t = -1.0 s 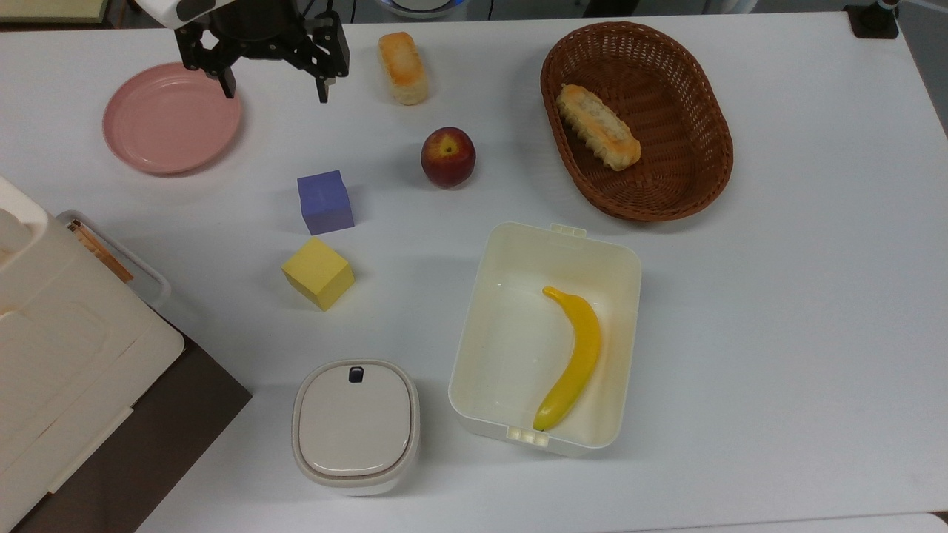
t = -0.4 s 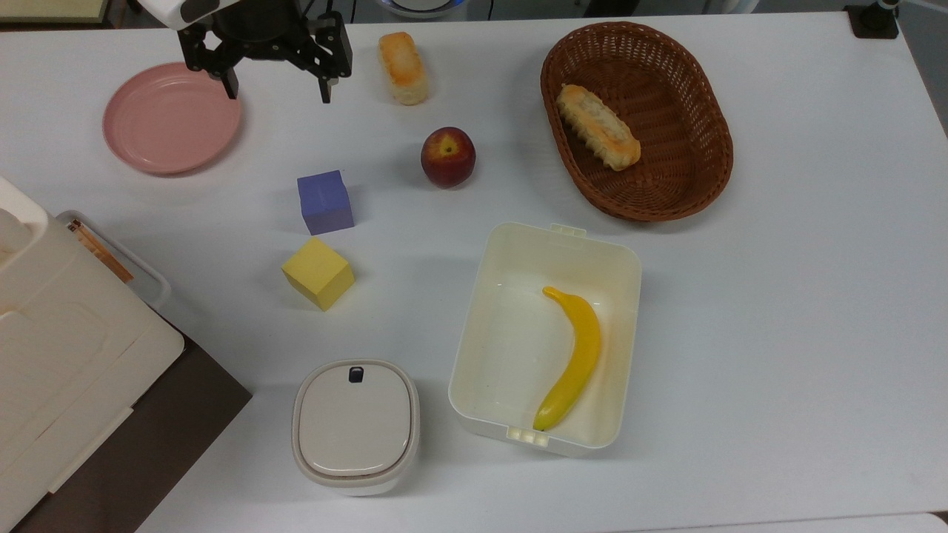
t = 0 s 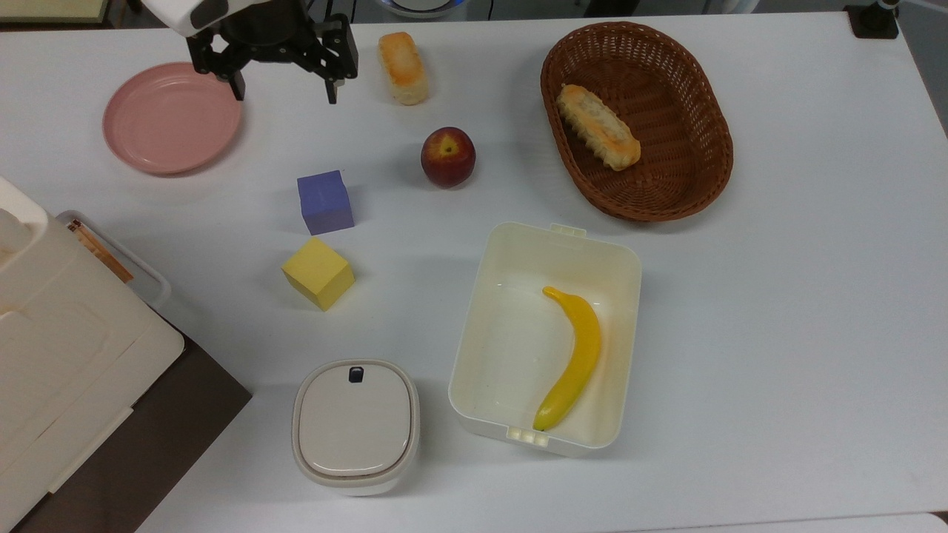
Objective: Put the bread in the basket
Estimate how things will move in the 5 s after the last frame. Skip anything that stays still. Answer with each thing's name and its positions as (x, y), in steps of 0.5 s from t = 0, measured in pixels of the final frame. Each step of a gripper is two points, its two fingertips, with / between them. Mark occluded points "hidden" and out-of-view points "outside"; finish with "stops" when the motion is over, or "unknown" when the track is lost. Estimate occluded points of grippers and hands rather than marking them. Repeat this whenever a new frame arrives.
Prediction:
black two-finger gripper: (240, 101)/(333, 104) (277, 107)/(367, 108) (323, 117)/(406, 112) (338, 118)/(417, 111) (336, 101)/(417, 95) (335, 54)/(416, 42) (343, 41)/(420, 29) (356, 63)/(430, 51) (374, 85)/(443, 71) (376, 89)/(441, 72) (381, 91)/(443, 75)

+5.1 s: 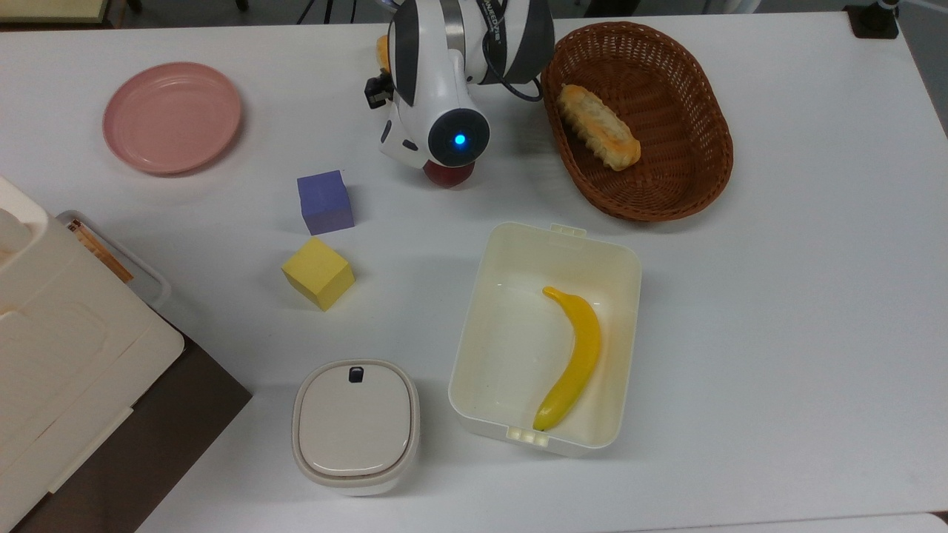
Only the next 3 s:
short golden bread roll: (403, 68) (410, 76) (448, 64) hidden (622, 122) (658, 153) (671, 142)
black two-finger gripper: (382, 92)/(443, 76) (393, 92)/(435, 80) (433, 79)/(474, 67) (541, 54)/(585, 45) (537, 67)/(608, 54) (425, 78)/(508, 67) (333, 80)/(419, 73)

